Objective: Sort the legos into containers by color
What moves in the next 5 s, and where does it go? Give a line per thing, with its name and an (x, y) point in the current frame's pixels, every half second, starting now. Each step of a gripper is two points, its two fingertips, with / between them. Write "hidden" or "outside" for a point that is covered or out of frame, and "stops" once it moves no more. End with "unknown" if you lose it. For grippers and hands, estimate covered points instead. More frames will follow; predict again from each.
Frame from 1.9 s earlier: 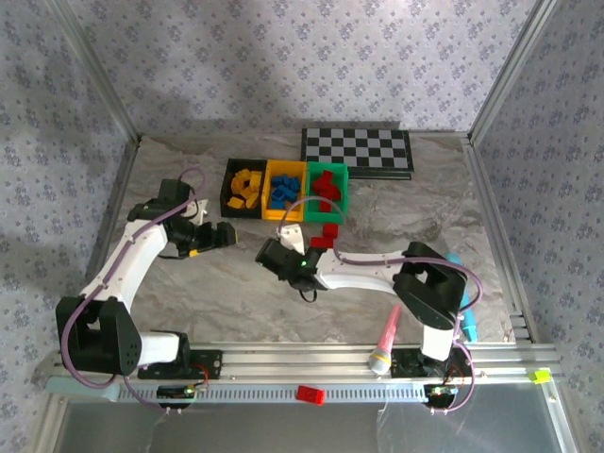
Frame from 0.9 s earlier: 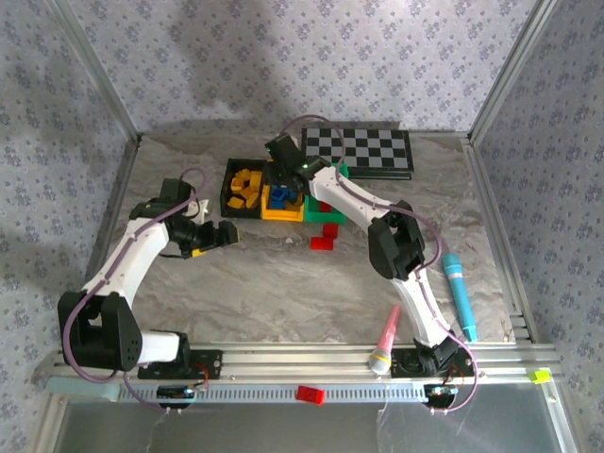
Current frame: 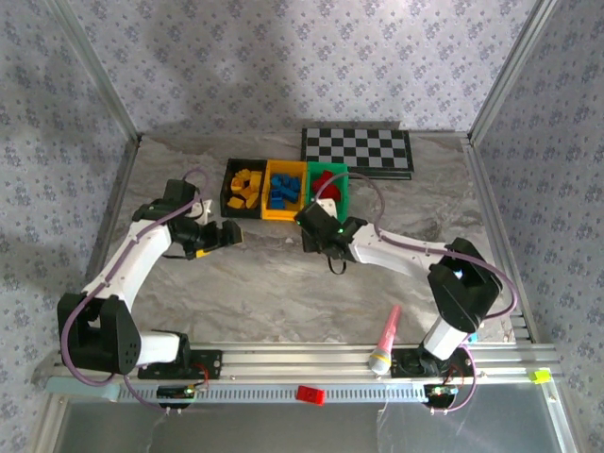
small red lego brick: hidden hidden hidden (330, 230) hidden hidden hidden hidden hidden (316, 198) (315, 206)
robot's left gripper: (211, 251)/(239, 241) (227, 249)/(253, 240) (240, 253)/(268, 246) (240, 255)/(267, 247) (241, 255)/(268, 248) (241, 255)/(268, 248) (243, 257)/(270, 249) (254, 252)/(282, 247) (258, 254)/(286, 250) (256, 256)/(284, 252) (267, 257)/(295, 254)
robot's right gripper: (310, 238)/(330, 236) (328, 234)/(347, 235) (317, 221)/(337, 222) (318, 221)/(337, 223) (322, 228)/(340, 229) (324, 232)/(337, 232) (321, 227)/(335, 227) (324, 196)/(338, 196) (321, 174)/(334, 176) (313, 187)/(330, 189) (335, 210)/(354, 210)

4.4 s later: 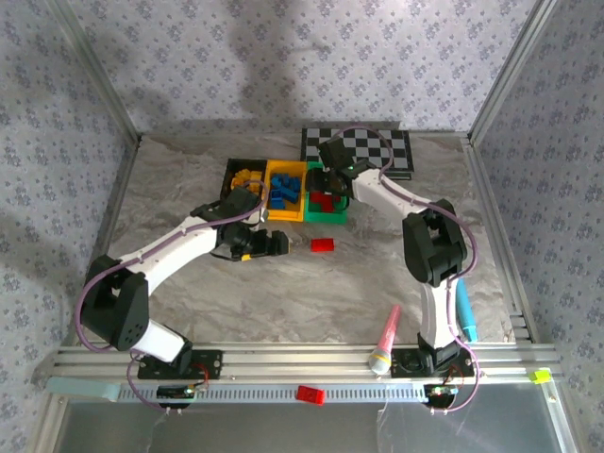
long red lego brick: (322, 245) (322, 245) (322, 245) (322, 245) (322, 245) (322, 245) (325, 243) (327, 240) (327, 230) (323, 208) (324, 185)
robot's left gripper: (256, 256)/(284, 252) (262, 258)/(291, 254) (289, 251)/(318, 252) (299, 243)/(329, 244) (310, 244)/(340, 247) (309, 246)/(337, 251) (314, 247)/(333, 250) (318, 246)/(336, 250) (329, 230)/(347, 234) (331, 201)/(350, 205) (318, 163)/(338, 165)
robot's right gripper: (311, 183)/(329, 185) (330, 207)/(349, 208) (350, 208)/(370, 206) (361, 233)/(381, 231) (362, 227)/(381, 227) (363, 226)/(382, 227) (366, 225)/(385, 226) (367, 226)/(386, 227) (372, 223)/(391, 225) stops

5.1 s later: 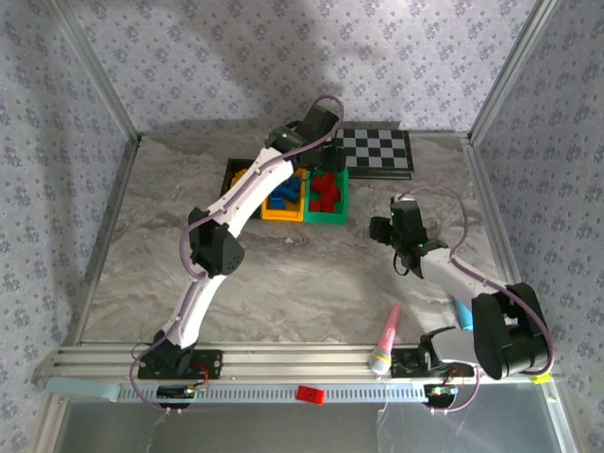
robot's left gripper: (318, 162)/(337, 163) (319, 164)/(338, 166) (321, 177)/(340, 178) (320, 180)/(348, 182) (297, 190)/(328, 193) (233, 218)/(266, 213) (159, 233)/(190, 213) (150, 239)/(184, 228) (165, 222)/(197, 216) (172, 218)/(204, 216) (172, 218)/(204, 216)
robot's right gripper: (376, 223)/(395, 225) (376, 223)/(395, 225) (376, 223)/(395, 225) (375, 223)/(394, 226) (374, 224)/(393, 226) (372, 225)/(391, 228) (371, 221)/(390, 223) (372, 222)/(390, 224) (368, 228)/(386, 229) (390, 202)/(427, 207) (412, 221)/(445, 226)

